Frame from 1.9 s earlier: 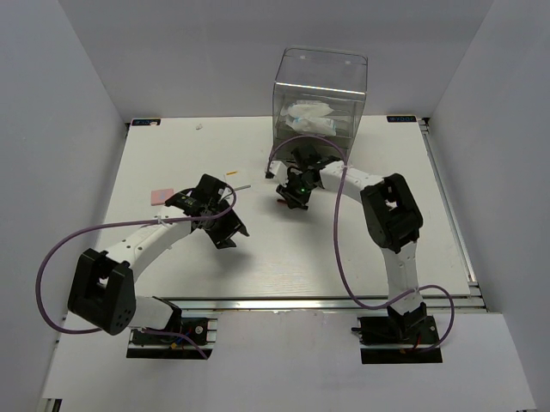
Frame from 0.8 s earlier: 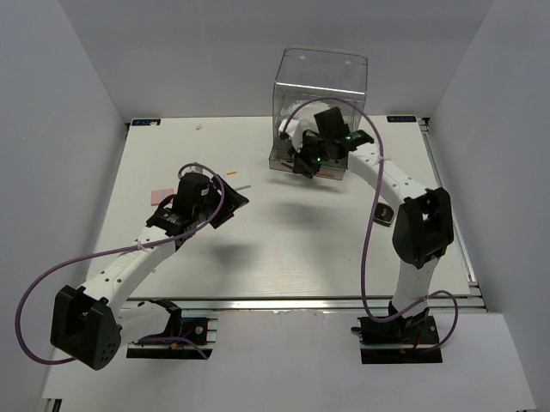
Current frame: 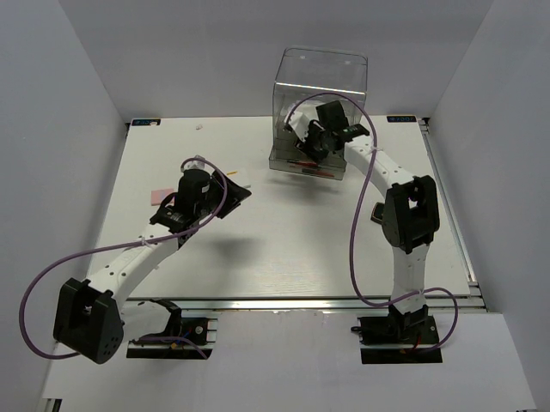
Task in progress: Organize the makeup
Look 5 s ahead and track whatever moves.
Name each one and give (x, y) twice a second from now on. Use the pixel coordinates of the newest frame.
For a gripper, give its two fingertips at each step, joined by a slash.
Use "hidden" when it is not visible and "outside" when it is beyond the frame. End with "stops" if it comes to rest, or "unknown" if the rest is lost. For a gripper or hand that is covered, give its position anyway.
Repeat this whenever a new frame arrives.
red and black makeup stick: (303, 163) hidden hidden hidden hidden (309, 143) stops
shallow clear drawer: (308, 161) (308, 161) (311, 149) (312, 144) stops
clear organizer drawer: hidden hidden (311, 154) (311, 154) (312, 153) (312, 153) (312, 153) (312, 153) (312, 153) (311, 159) (306, 170)
robot's left gripper: (240, 201)/(250, 192) (245, 197)/(245, 197) (247, 196)/(248, 195) (256, 199)/(262, 192) (274, 182)/(274, 182) (298, 175)/(301, 169) (301, 161)/(302, 154) (301, 159)/(302, 153) (302, 152)/(302, 152) (298, 160)/(298, 160) (291, 181)/(292, 176)
robot's right gripper: (307, 156)/(313, 146) (302, 183)/(302, 183) (312, 161)/(312, 161) (309, 155)/(312, 151) (312, 157)/(313, 156) (345, 154)/(345, 154) (358, 159)/(358, 159) (357, 169)/(357, 169) (357, 171)/(357, 171) (356, 178)/(356, 178) (356, 207)/(375, 195)

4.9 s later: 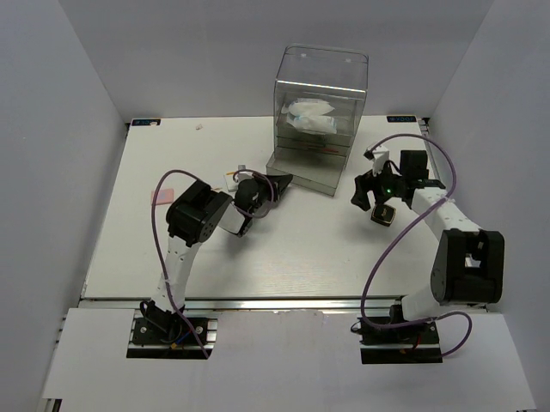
black square compact: (383, 214) (383, 214) (383, 215) (365, 201) (333, 179) (317, 173) (318, 177) stops
robot's left gripper: (291, 176)/(291, 176) (292, 186)/(294, 174) (275, 186)/(286, 171) (196, 171)/(215, 155) (191, 203)/(211, 186) (190, 208)/(210, 192) (194, 206)/(215, 192) (201, 189)/(225, 183) (204, 196)/(228, 195) (205, 193)/(227, 191) (202, 201)/(222, 197)
robot's right gripper: (352, 200)/(370, 188) (370, 210)/(387, 195) (373, 223)/(385, 206) (375, 222)/(384, 206) (312, 176)/(323, 161) (311, 173)/(326, 160) (311, 173)/(328, 157) (314, 182)/(326, 162) (317, 189)/(330, 172) stops

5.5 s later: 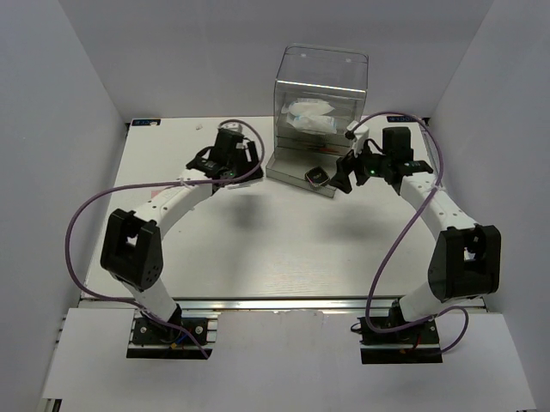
white palette with orange label: (245, 176) (279, 163) (301, 160) (297, 169) (294, 170) hidden (293, 170) stops
robot's left gripper: (239, 176)/(260, 172) (278, 156)/(298, 153) (294, 159)/(314, 157) (290, 163)/(313, 162) (280, 161)/(304, 159) (170, 161)/(195, 146) (160, 195)/(185, 179) (160, 200)/(185, 185) (162, 205)/(187, 189) stops
robot's right gripper: (329, 182)/(345, 166) (338, 174)/(355, 160) (343, 174)/(360, 162) (341, 180)/(357, 166) (314, 191)/(326, 173) (239, 179)/(256, 166) (224, 177)/(246, 172) (230, 180)/(252, 175) (226, 179)/(248, 175) (224, 183)/(245, 177) (222, 193)/(242, 183)

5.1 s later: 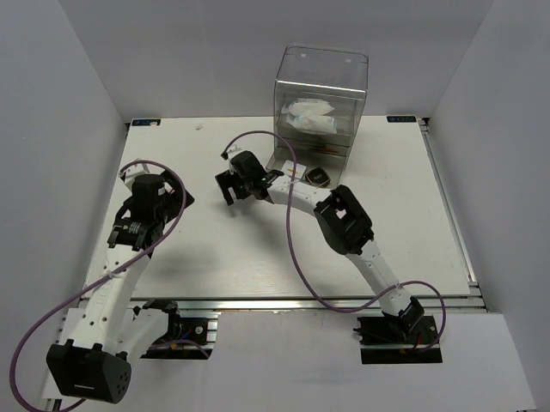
white palette with orange label: (235, 187) (233, 188) (234, 189) (234, 189) (230, 186) (230, 184) (235, 186) (243, 181) (301, 163) (318, 167) (325, 162)
robot's left gripper: (162, 210)/(186, 193) (163, 213)/(185, 196) (161, 216)/(184, 198) (162, 218)/(185, 200) (163, 217)/(186, 199) (164, 217)/(186, 200) (164, 217)/(187, 199) (168, 210)/(190, 193) (172, 209)/(195, 194) (170, 203)/(193, 189) (147, 206)/(170, 192)
robot's right gripper: (226, 198)/(245, 187) (243, 216)/(259, 200) (228, 207)/(245, 193) (228, 202)/(246, 189) (231, 198)/(248, 185) (227, 196)/(241, 182) (229, 198)/(242, 185) (246, 189)/(258, 175) (298, 170)/(314, 155) (311, 173)/(328, 156) (317, 177)/(330, 157)

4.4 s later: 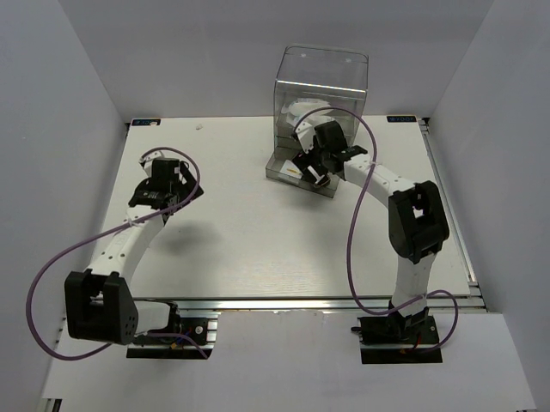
white palette with orange label: (315, 168) (325, 162) (325, 162) (325, 162) (325, 162) (325, 162) (325, 162) (325, 162) (325, 162) (325, 162) (330, 161)
pink palette: hidden (162, 197) (162, 197) (162, 197) (163, 197) (170, 199) (229, 175) (285, 162) (298, 164) (303, 162) hidden
robot's left gripper: (171, 206)/(195, 191) (151, 202)/(174, 188) (154, 214)/(172, 197) (161, 209)/(167, 186) (163, 210)/(166, 192) (168, 210)/(171, 196) (225, 179)/(233, 167) (284, 168)/(295, 158) (291, 168)/(307, 153) (268, 161)/(273, 156) (220, 156)/(228, 146)
robot's right gripper: (308, 174)/(325, 156) (317, 181)/(331, 162) (312, 192)/(322, 172) (315, 192)/(325, 173) (320, 191)/(330, 173) (322, 187)/(333, 169) (333, 173)/(349, 158) (354, 164)/(372, 151) (351, 176)/(367, 161) (305, 205)/(305, 205) (305, 198)/(309, 187)

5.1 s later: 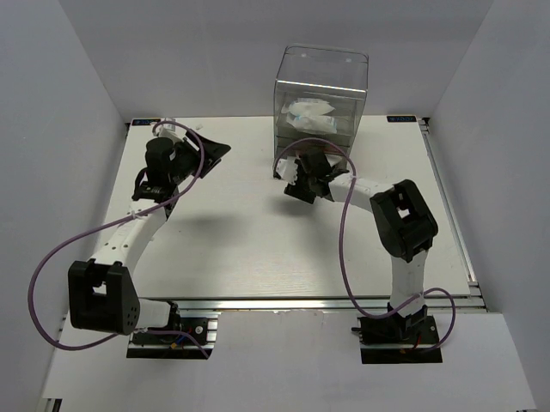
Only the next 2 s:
clear organizer drawer: (310, 164) (312, 153) stops
robot's right gripper: (304, 194)/(310, 177) (311, 178)/(321, 157) (315, 184)/(326, 164) (336, 156)/(358, 142) (350, 157)/(375, 149)

